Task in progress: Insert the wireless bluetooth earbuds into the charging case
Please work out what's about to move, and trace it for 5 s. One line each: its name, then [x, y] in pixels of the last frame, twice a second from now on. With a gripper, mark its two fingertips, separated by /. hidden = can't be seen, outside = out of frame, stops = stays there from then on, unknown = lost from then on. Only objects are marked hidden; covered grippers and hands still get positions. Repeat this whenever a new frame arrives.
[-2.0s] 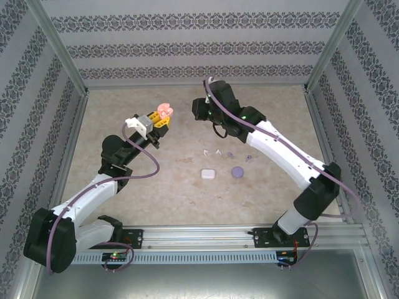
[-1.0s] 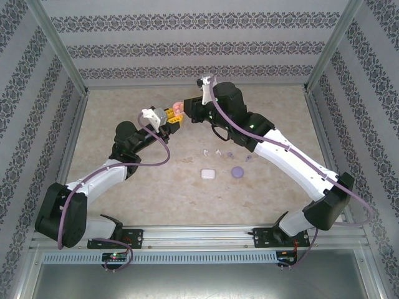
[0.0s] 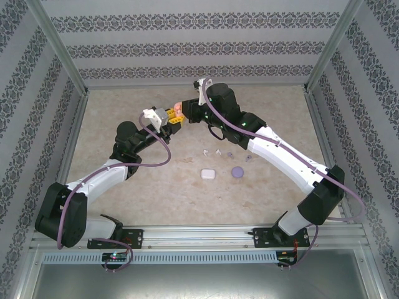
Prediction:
round pink charging case: [180, 110] [180, 110] [181, 110] [183, 109] [186, 113] [190, 117] [178, 127] [170, 137] stops
robot's left gripper: [181, 112]/[183, 116] [181, 113]/[183, 116] [181, 113]/[183, 116] [182, 111]/[184, 114] [187, 116]/[189, 120] [190, 119]/[192, 122] [180, 130]/[182, 132] [171, 142]/[173, 142] [169, 142]/[171, 141] [165, 140]/[171, 139] [158, 141]/[166, 139]
robot's right gripper: [183, 104]/[187, 104] [183, 106]/[186, 105] [181, 108]/[189, 106] [186, 93]/[199, 92] [185, 87]/[185, 87] [194, 111]/[195, 111] [228, 136]/[236, 138] [216, 156]/[228, 157] [209, 152]/[222, 153] [209, 153]/[225, 154] [212, 154]/[229, 155]

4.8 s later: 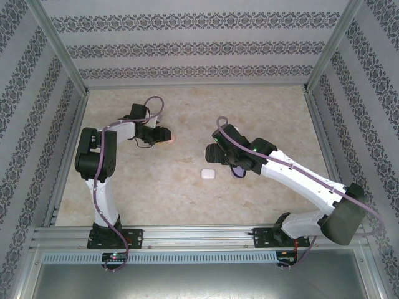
white charging case: [208, 174] [208, 174] [208, 174] [208, 174] [208, 174] [208, 174] [208, 174] [207, 175] [205, 176] [204, 157] [201, 135]
robot's left gripper: [163, 140]/[170, 139] [152, 130]/[160, 129] [141, 124]/[152, 122] [141, 129]/[154, 126] [145, 128]/[160, 125] [157, 129]/[172, 128] [160, 129]/[175, 128] [160, 129]/[175, 128] [161, 129]/[176, 129] [162, 138]/[176, 138] [170, 139]/[181, 140]
robot's right gripper: [211, 154]/[227, 155] [212, 157]/[230, 157] [205, 167]/[223, 166] [197, 168]/[215, 169] [199, 170]/[217, 171] [199, 171]/[215, 172] [199, 171]/[215, 172] [199, 174]/[213, 174] [200, 174]/[211, 174] [200, 153]/[211, 155] [196, 125]/[206, 131]

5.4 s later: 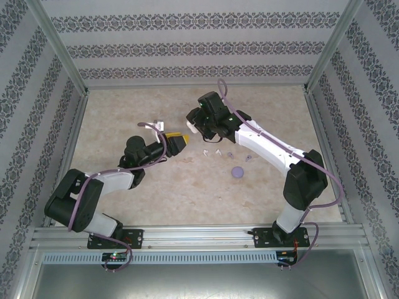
robot's left gripper: [181, 134]/[188, 136] [187, 127]/[192, 130] [189, 126]/[192, 127] [189, 126]/[191, 127] [190, 126]/[191, 126] [192, 126]/[193, 127] [193, 126]/[194, 126] [194, 128]/[195, 129] [194, 130]/[195, 131] [194, 129]/[194, 130] [194, 126]/[194, 127]
robot's right gripper: [191, 119]/[199, 128] [187, 119]/[194, 128] [188, 120]/[195, 129] [188, 119]/[195, 129] [188, 119]/[195, 128] [188, 116]/[198, 129] [219, 111]/[231, 121] [204, 123]/[215, 122] [199, 125]/[208, 124] [206, 127]/[214, 127] [208, 129]/[215, 129]

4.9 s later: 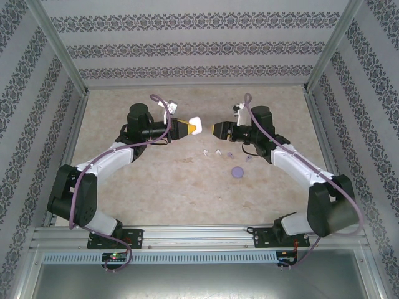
white charging case: [195, 126] [195, 125] [196, 125] [196, 123] [197, 119] [197, 118] [197, 117] [199, 115] [207, 111] [210, 118] [211, 128]
robot's left gripper: [194, 126]/[194, 127] [194, 126]/[194, 126] [194, 126]/[195, 126] [195, 125]/[195, 126] [195, 120]/[195, 120] [196, 119]/[197, 120] [197, 118]/[197, 119] [195, 116]/[197, 119] [188, 117]/[195, 122] [185, 111]/[194, 118] [192, 118]/[198, 125]
robot's right gripper: [211, 129]/[219, 129] [198, 125]/[206, 124] [206, 123]/[213, 124] [211, 127]/[216, 128] [206, 120]/[209, 121] [204, 119]/[206, 120] [203, 118]/[204, 118] [204, 120]/[204, 120] [212, 115]/[212, 116] [218, 120]/[218, 120] [219, 127]/[219, 127]

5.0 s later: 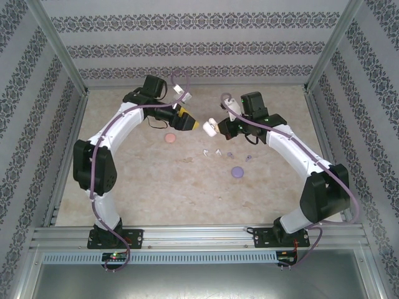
white charging case: [211, 128] [204, 129] [200, 130] [200, 131] [200, 131] [199, 130] [187, 119] [178, 107] [168, 96] stops
robot's left gripper: [192, 118]/[198, 125] [196, 127]/[198, 131] [197, 128]/[198, 131] [197, 131]/[197, 133] [198, 133]/[198, 134] [198, 132]/[198, 133] [186, 121]/[187, 123] [178, 109]/[180, 111] [168, 99]/[171, 101] stops
robot's right gripper: [219, 127]/[219, 127] [212, 127]/[212, 127] [206, 130]/[206, 130] [206, 130]/[206, 129] [206, 130]/[206, 129] [205, 127]/[210, 124] [213, 134]/[224, 133] [204, 147]/[216, 148] [200, 148]/[211, 149] [201, 150]/[211, 151] [201, 151]/[210, 152]

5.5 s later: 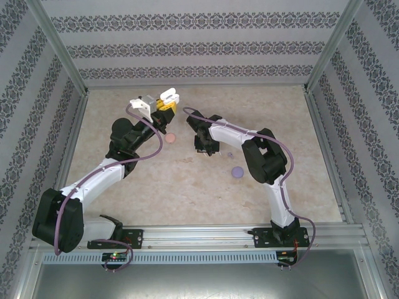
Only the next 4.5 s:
white charging case: [170, 97] [172, 103] [174, 107] [179, 104] [189, 103] stops
white earbud: [206, 153] hidden hidden hidden hidden hidden hidden [186, 106] stops
robot's left gripper: [170, 100]/[173, 102] [172, 109]/[175, 111] [174, 110]/[177, 113] [179, 106]/[182, 109] [189, 106]/[192, 110] stops
robot's right gripper: [203, 151]/[209, 151] [204, 146]/[207, 146] [207, 120]/[211, 121] [211, 96]/[216, 97] [200, 95]/[204, 95] [191, 95]/[193, 95] [189, 97]/[191, 96] [188, 101]/[191, 101] [189, 102]/[191, 102] [187, 104]/[192, 104]

